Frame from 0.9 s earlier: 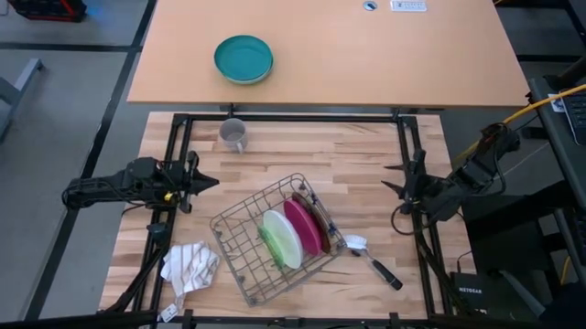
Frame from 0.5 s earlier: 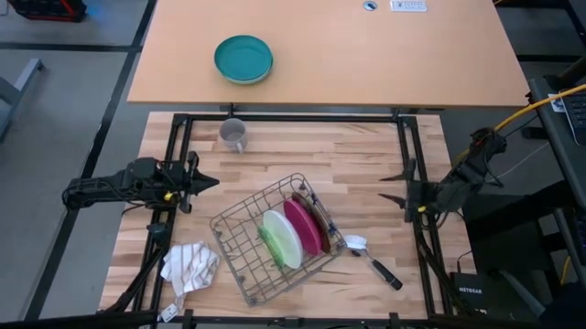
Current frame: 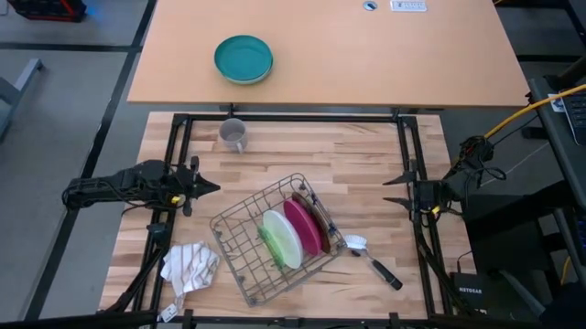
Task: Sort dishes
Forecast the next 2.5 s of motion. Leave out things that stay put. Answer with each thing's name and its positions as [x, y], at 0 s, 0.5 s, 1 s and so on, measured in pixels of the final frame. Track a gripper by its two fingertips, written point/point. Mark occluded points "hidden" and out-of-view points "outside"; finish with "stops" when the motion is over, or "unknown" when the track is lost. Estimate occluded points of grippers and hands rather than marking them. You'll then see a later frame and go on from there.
robot's right gripper: [384, 200]/[383, 186] [382, 209]/[381, 195] [376, 215]/[375, 201] [367, 195]/[369, 183] stops

